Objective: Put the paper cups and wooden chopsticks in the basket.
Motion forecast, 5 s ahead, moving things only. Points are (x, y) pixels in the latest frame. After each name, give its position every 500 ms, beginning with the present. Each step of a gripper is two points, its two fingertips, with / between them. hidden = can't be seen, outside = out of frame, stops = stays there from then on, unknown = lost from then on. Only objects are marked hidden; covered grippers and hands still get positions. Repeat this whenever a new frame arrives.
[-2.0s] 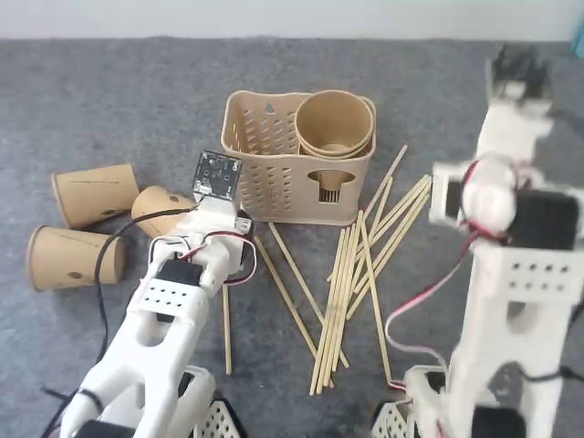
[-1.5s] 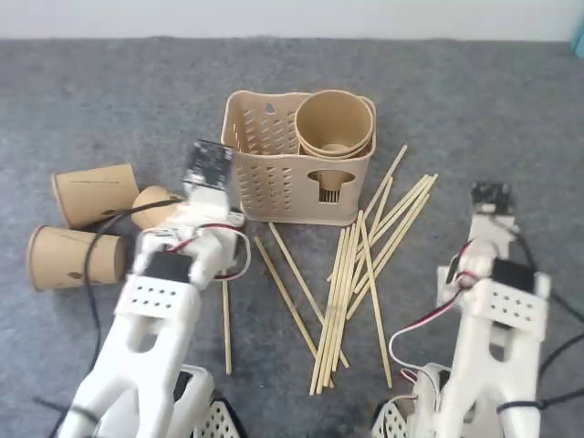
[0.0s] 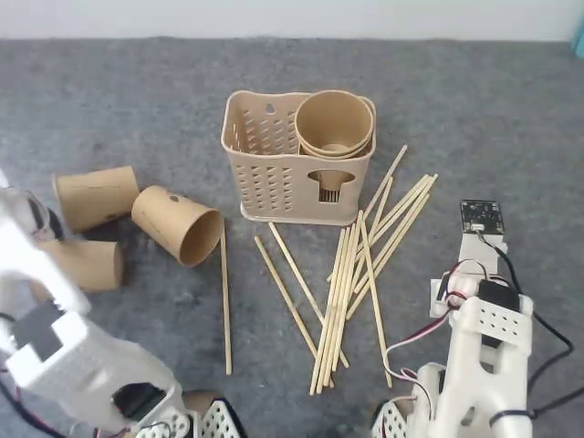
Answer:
brown paper cup: (73, 268) (78, 315) (44, 328) (47, 297) (148, 182) (248, 68) (299, 68) (322, 71) (330, 80) (324, 88) (322, 105)
left gripper: (33, 265)/(57, 245) (44, 279)/(51, 274) (40, 288)/(46, 285) (53, 245)/(58, 243) (147, 133)/(153, 132) (241, 22)/(247, 22) (303, 47)/(309, 49) (333, 68)/(338, 71) (340, 80)/(345, 84) (335, 88)/(340, 91) (324, 92)/(350, 107)

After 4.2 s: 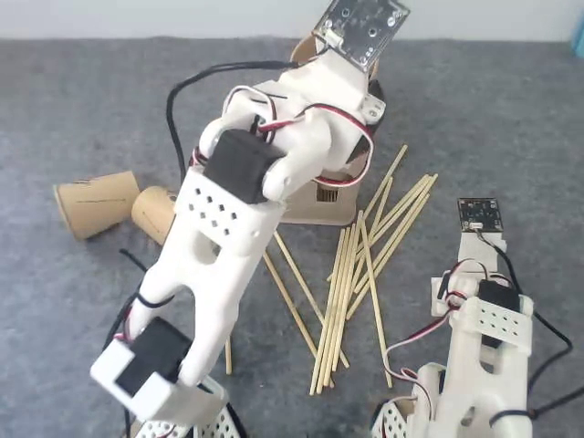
brown paper cup: (334, 84) (318, 90) (329, 119) (332, 127) stops
brown paper cup: (97, 203) (97, 203) (97, 203) (97, 203) (97, 203) (96, 202) (96, 201) (97, 202) (107, 194) (118, 185) (130, 176)
left gripper: (343, 84)/(348, 88) (329, 90)/(335, 94) (321, 93)/(367, 119) (237, 139)/(284, 153) (135, 195)/(168, 189) (66, 224)/(91, 204) (58, 217)/(80, 197) (62, 215)/(78, 201) (72, 208)/(86, 196) (83, 200)/(93, 191) (96, 189)/(103, 183)

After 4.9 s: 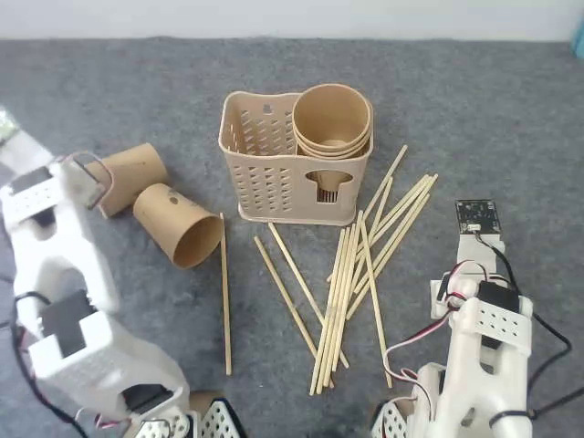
brown paper cup: (127, 179) (142, 163) (158, 143) (168, 128) (166, 126) (166, 126) (151, 125) (147, 95) (178, 47) (251, 50) (321, 83)
left gripper: (91, 193)/(99, 187) (116, 170)/(123, 164) (143, 146)/(150, 141) (151, 120)/(170, 108) (124, 126)/(148, 111) (119, 135)/(148, 119) (127, 118)/(133, 114) (119, 88)/(126, 84) (145, 50)/(151, 47) (206, 61)/(214, 59) (275, 82)/(283, 82)

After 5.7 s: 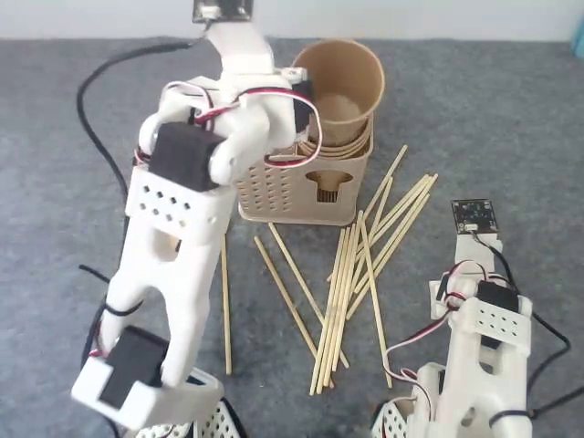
brown paper cup: (338, 96) (337, 108) (333, 116) (331, 121) stops
brown paper cup: (179, 225) (179, 225) (179, 225) (179, 225) (179, 225) (179, 225) (179, 225) (177, 226) (177, 220) (194, 179) (234, 127)
left gripper: (300, 94)/(308, 94) (291, 99)/(312, 95) (162, 142)/(192, 133) (85, 210)/(117, 192) (72, 277)/(97, 253) (48, 282)/(71, 258) stops
right gripper: (460, 297)/(440, 294) (460, 297)/(440, 294) (438, 295)/(418, 297) (403, 302)/(385, 312) (343, 306)/(330, 326) (263, 269)/(254, 292) (213, 234)/(202, 257) (204, 224)/(196, 236) (199, 204)/(194, 209) (218, 157)/(213, 162) (268, 105)/(261, 110)

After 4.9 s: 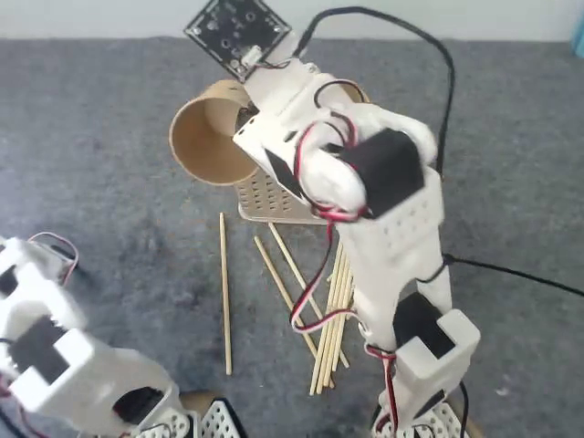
brown paper cup: (216, 132) (307, 107) (339, 127) (335, 112) (329, 105) (325, 110) (330, 114) stops
left gripper: (49, 281)/(73, 261) (49, 281)/(73, 261) (50, 278)/(73, 257) (58, 281)/(80, 260) (63, 282)/(85, 260) (68, 281)/(89, 259) (77, 278)/(99, 257) (94, 271)/(117, 254) (128, 262)/(154, 252) (173, 250)/(204, 249) (196, 248)/(226, 251)
right gripper: (248, 109)/(242, 115) (347, 86)/(339, 91) (377, 103)/(370, 109) (371, 92)/(363, 97) (362, 89)/(355, 93) (359, 94)/(348, 101) (385, 117)/(365, 127) (438, 177)/(416, 180) (461, 228)/(438, 227) (463, 274)/(442, 271) (464, 283)/(443, 279)

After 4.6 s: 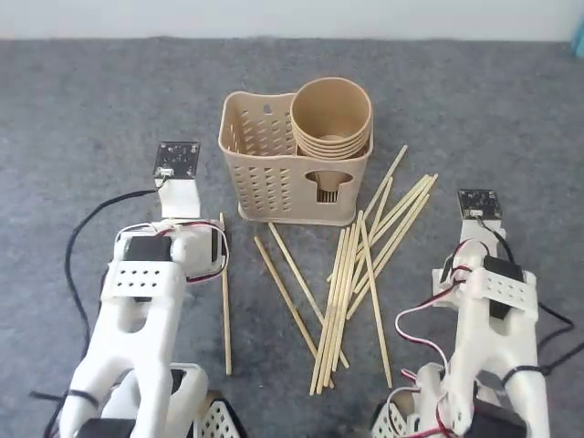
wooden chopstick: (225, 294) (225, 294) (216, 295) (210, 296) (196, 249) (172, 170) (148, 91) (165, 41) (236, 66) (261, 103) (266, 130)
left gripper: (182, 248)/(214, 249) (199, 248)/(229, 251) (207, 247)/(223, 249) (210, 246)/(217, 247) (192, 203)/(199, 203) (161, 131)/(169, 130) (130, 59)/(139, 57) (136, 0)/(147, 0) (211, 9)/(234, 11) (203, 64)/(245, 63) (142, 143)/(187, 137)

